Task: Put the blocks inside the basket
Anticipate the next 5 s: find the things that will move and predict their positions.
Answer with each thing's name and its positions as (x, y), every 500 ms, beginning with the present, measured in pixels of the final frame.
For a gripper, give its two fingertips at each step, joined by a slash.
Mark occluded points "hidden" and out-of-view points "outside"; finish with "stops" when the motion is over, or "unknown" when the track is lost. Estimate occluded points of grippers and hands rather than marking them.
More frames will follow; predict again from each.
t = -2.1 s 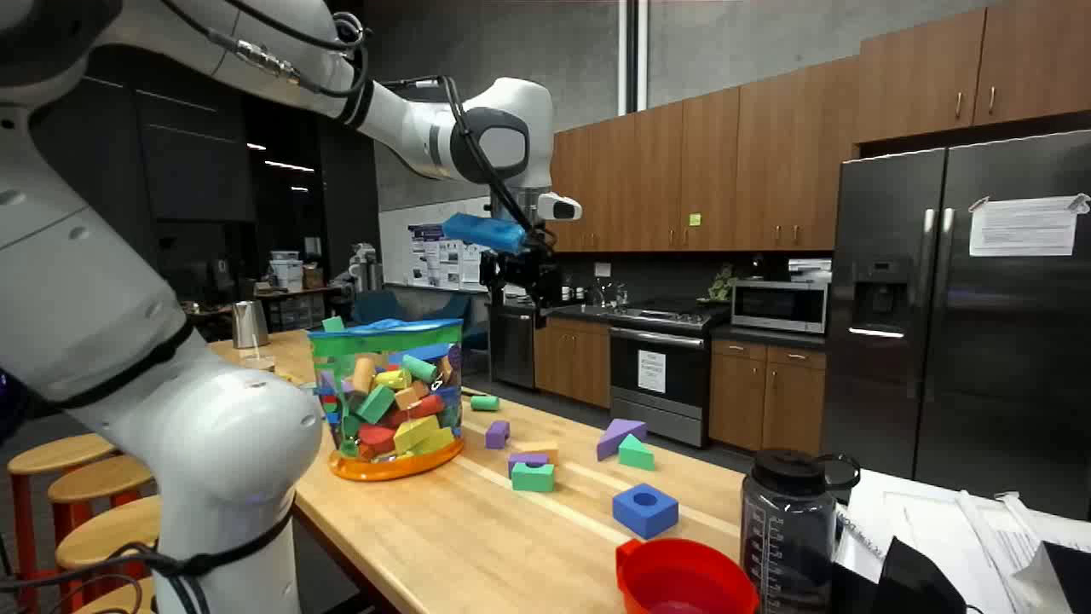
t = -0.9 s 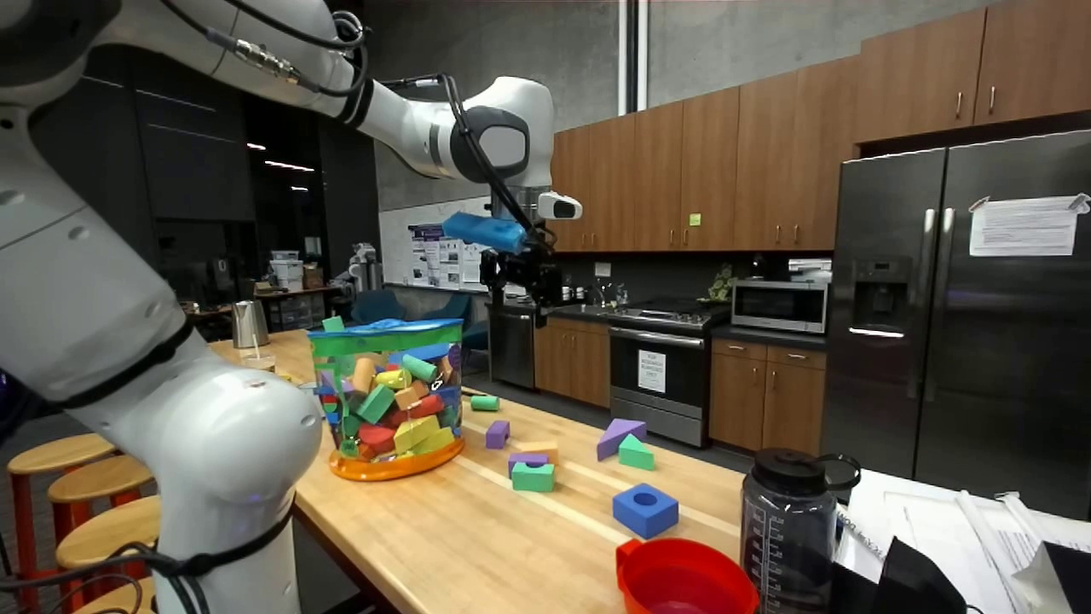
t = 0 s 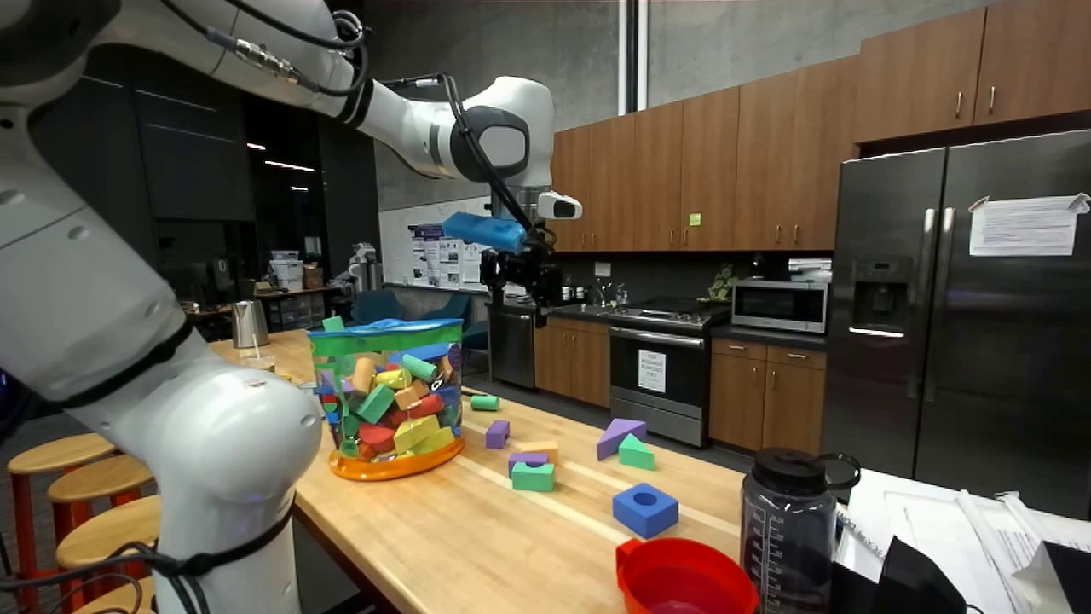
gripper: (539, 329)/(500, 315) (539, 329)/(500, 315) (541, 333)/(502, 319) (564, 331)/(529, 318) (606, 328)/(572, 316) (654, 350)/(620, 338) (673, 380)/(638, 368) (680, 402)/(645, 391) (680, 404)/(645, 392) (681, 414)/(646, 402) (684, 451)/(648, 436)

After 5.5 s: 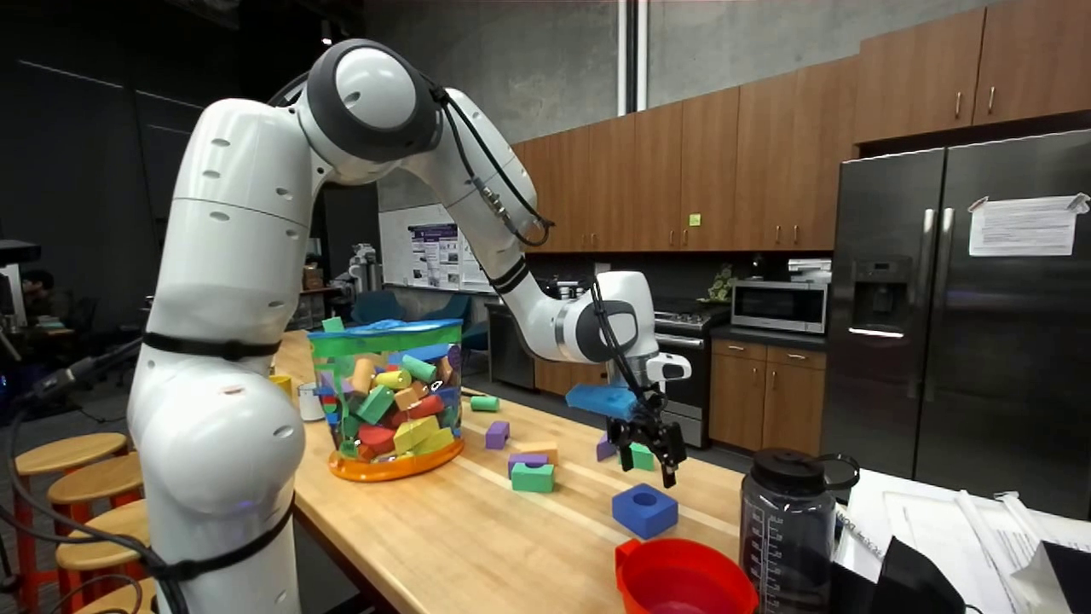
blue block with round hole: (644, 510) (639, 507) (635, 504) (637, 499) (667, 471) (647, 410) (605, 356) (567, 335) (519, 324) (471, 315) (426, 306)
gripper: (669, 485)/(630, 470) (648, 502)/(608, 487) (629, 500)/(591, 484) (628, 492)/(611, 485) (667, 471)/(656, 470) (643, 405)/(632, 406) (594, 350)/(584, 352) (563, 333)/(553, 335) (512, 322)/(502, 326) (467, 319)/(457, 323) (429, 313)/(419, 317)

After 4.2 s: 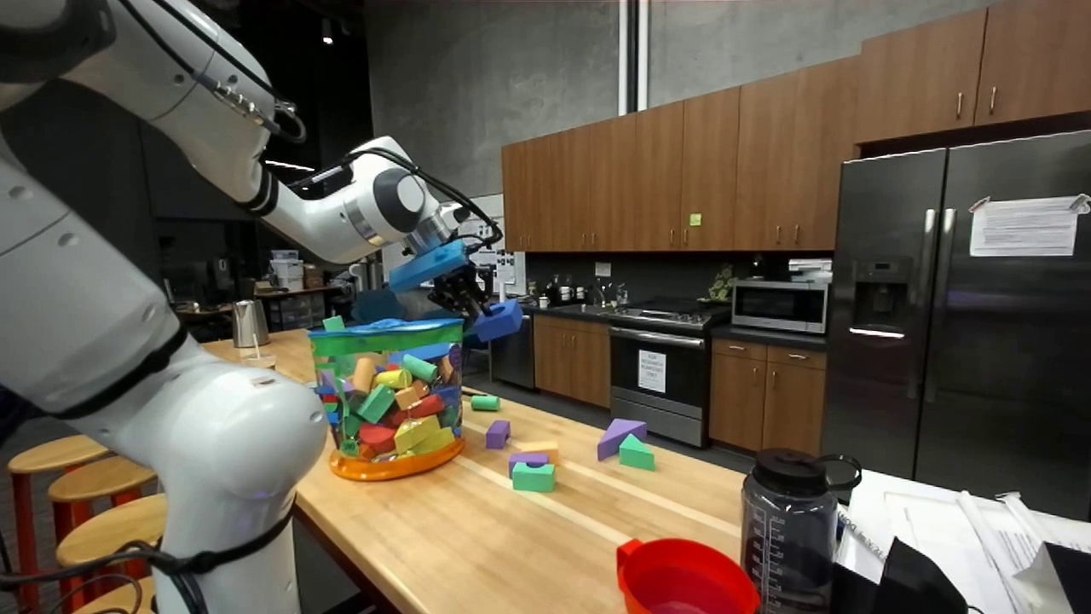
blue block with round hole: (498, 321) (453, 311) (408, 302) (369, 311) (332, 333) (347, 356) (361, 380) stops
gripper: (491, 319)/(482, 323) (453, 319)/(443, 323) (409, 305)/(399, 308) (352, 284)/(342, 286) (332, 286)/(313, 288) (356, 291)/(317, 292) (438, 282)/(401, 279) (548, 294)/(511, 299) (587, 305)/(551, 323) (585, 306)/(549, 324) (593, 314)/(559, 340)

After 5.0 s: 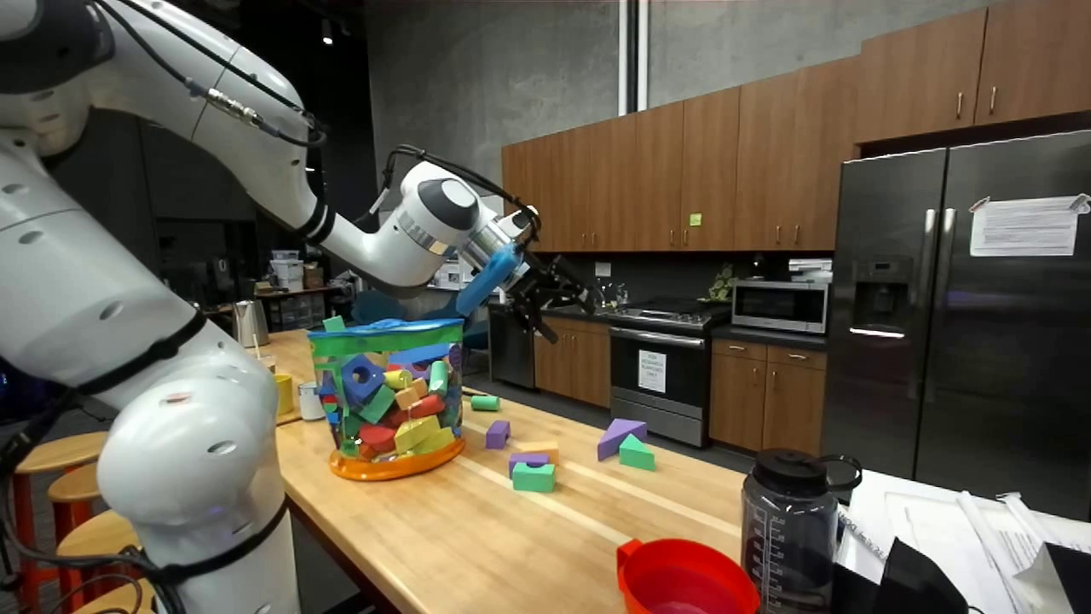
gripper: (593, 314)/(559, 340) (594, 332)/(559, 362) (574, 378)/(534, 396) (572, 379)/(531, 395) (569, 382)/(529, 398) (510, 412)/(474, 416) (502, 409)/(467, 411) (526, 411)/(493, 412) (543, 386)/(511, 386) (540, 398)/(509, 397) (540, 422)/(509, 419)

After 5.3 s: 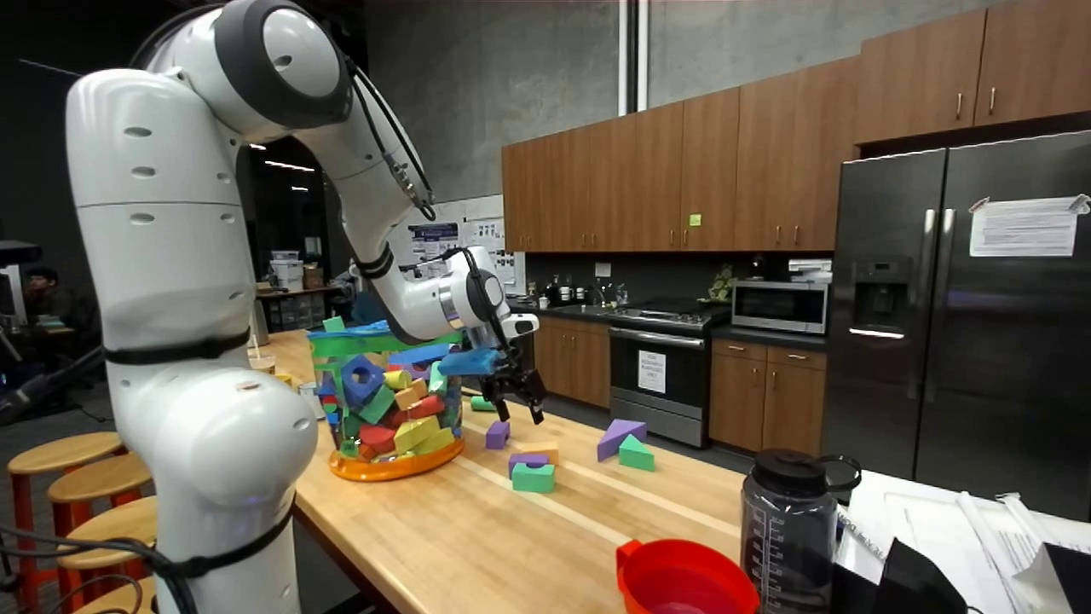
gripper: (539, 422)/(508, 420) (544, 438)/(512, 437) (542, 446)/(509, 444) (541, 452)/(508, 451) (541, 458)/(508, 456) (538, 466)/(505, 464) (541, 463)/(508, 461) (547, 459)/(514, 457) (551, 457)/(520, 456) (554, 457)/(522, 457) (551, 471)/(519, 471)

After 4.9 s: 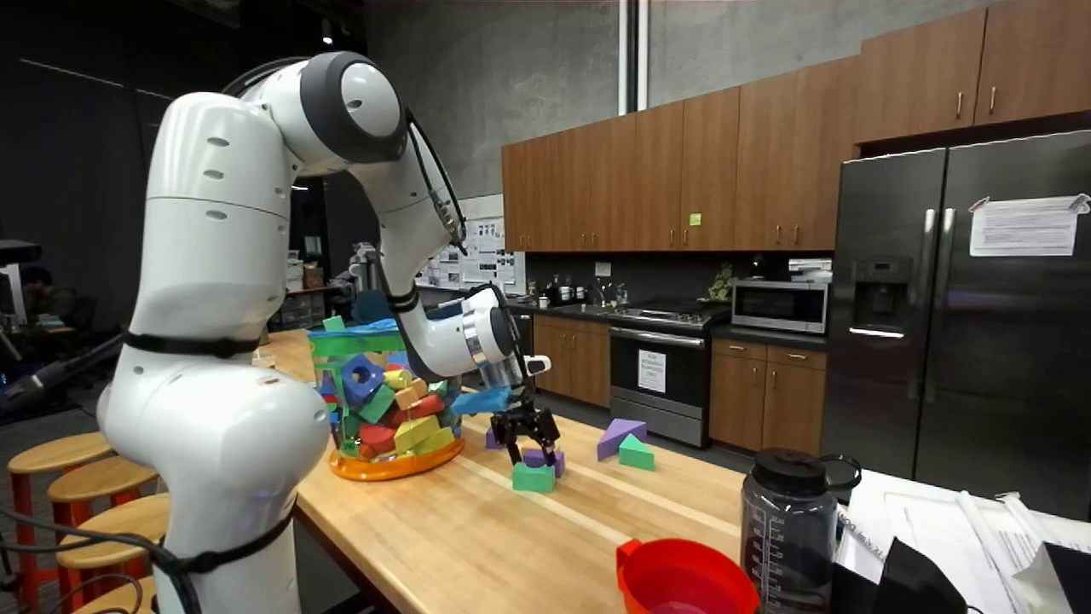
green arch block: (532, 478) (536, 478) (540, 471) (542, 461) (537, 439) (515, 380) (490, 327) (463, 302) (433, 302) (415, 354) (416, 363)
gripper: (551, 466)/(519, 466) (549, 482)/(517, 483) (536, 480)/(520, 481) (540, 474)/(525, 473) (537, 453)/(522, 455) (514, 391)/(499, 394) (494, 332)/(479, 338) (472, 306)/(457, 311) (440, 310)/(423, 315) (438, 318)/(410, 327) (455, 303)/(420, 312)

